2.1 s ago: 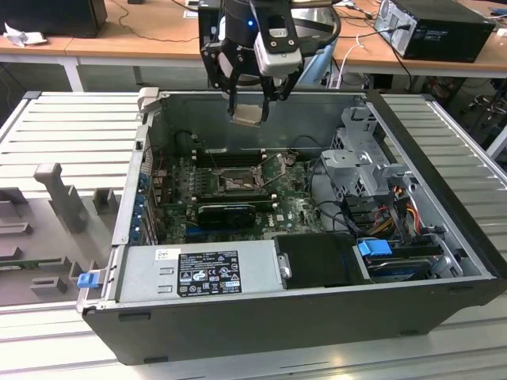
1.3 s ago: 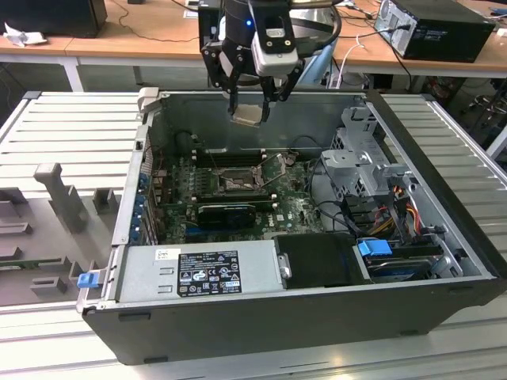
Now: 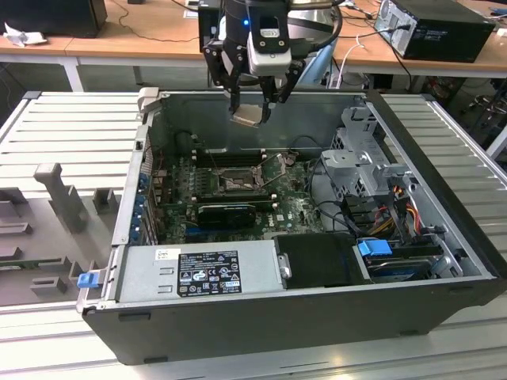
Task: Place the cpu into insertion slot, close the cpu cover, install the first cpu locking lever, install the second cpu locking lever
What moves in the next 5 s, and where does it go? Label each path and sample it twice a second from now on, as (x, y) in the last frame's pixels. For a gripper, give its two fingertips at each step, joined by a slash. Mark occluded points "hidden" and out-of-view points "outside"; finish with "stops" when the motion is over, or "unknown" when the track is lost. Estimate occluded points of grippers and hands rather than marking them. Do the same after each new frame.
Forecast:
gripper: (264, 121)/(237, 114) (264, 122)/(239, 113) (264, 124)/(240, 113) (265, 125)/(242, 113) (265, 126)/(244, 113) (265, 126)/(245, 113) (264, 127)/(246, 113) (264, 128)/(248, 113) (264, 129)/(249, 114) stops

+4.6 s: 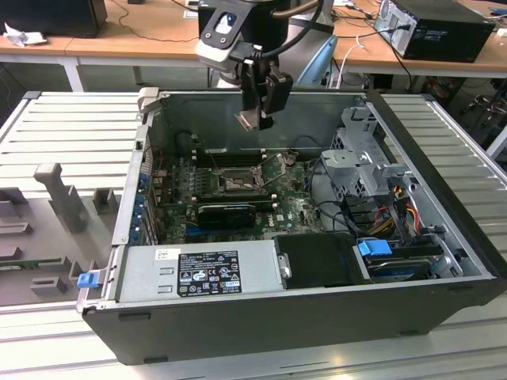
silver square CPU: (254, 119) (255, 119) (256, 119) (257, 120) (257, 120) (257, 120) (257, 121) (257, 122) (257, 124) (257, 126) (257, 129)
gripper: (263, 130)/(251, 114) (263, 130)/(252, 114) (262, 131)/(254, 115) (261, 133)/(255, 116) (260, 134)/(257, 116) (259, 134)/(258, 117) (258, 135)/(260, 118) (257, 136)/(261, 119) (256, 136)/(262, 119) (256, 139)/(262, 123) (257, 144)/(258, 126)

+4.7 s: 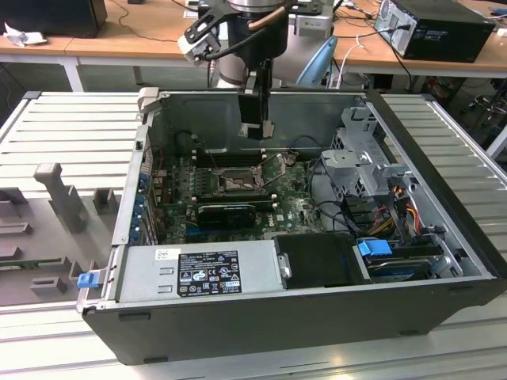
silver square CPU: (257, 127) (256, 131) (255, 135) (254, 140) (253, 144) (253, 148) (252, 151) (251, 155) (250, 159) stops
gripper: (256, 141)/(260, 124) (257, 144)/(258, 127) (257, 147)/(257, 130) (256, 149)/(256, 132) (255, 156)/(255, 139) (255, 160)/(253, 142) (255, 163)/(252, 146) (254, 167)/(250, 150) (253, 172)/(250, 155) stops

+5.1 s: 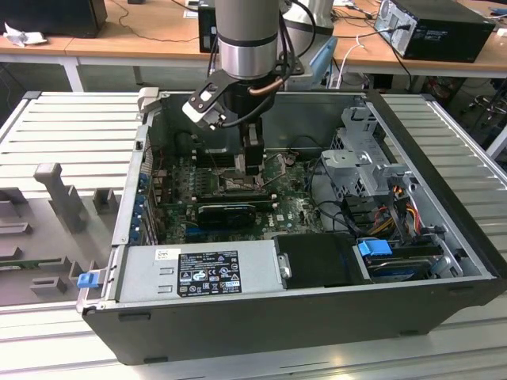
silver square CPU: (250, 163) (248, 167) (247, 169) (246, 170) (244, 171) (243, 172) (241, 173) (240, 174) (238, 176) stops
gripper: (252, 176)/(249, 158) (250, 179)/(247, 162) (248, 182)/(246, 165) (247, 182)/(245, 165) (246, 182)/(244, 165) (243, 184)/(242, 167) (242, 183)/(240, 167) (240, 186)/(239, 169) (240, 188)/(238, 172) stops

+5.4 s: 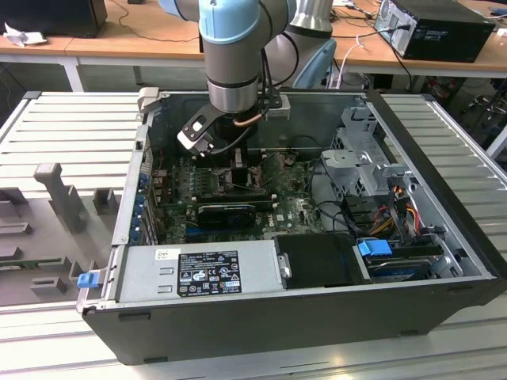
gripper: (240, 191)/(238, 175) (240, 191)/(238, 175) (240, 191)/(238, 175) (240, 192)/(238, 173) (240, 190)/(238, 171) (240, 187)/(239, 171) (240, 182)/(239, 176) (239, 179)/(239, 178) stops

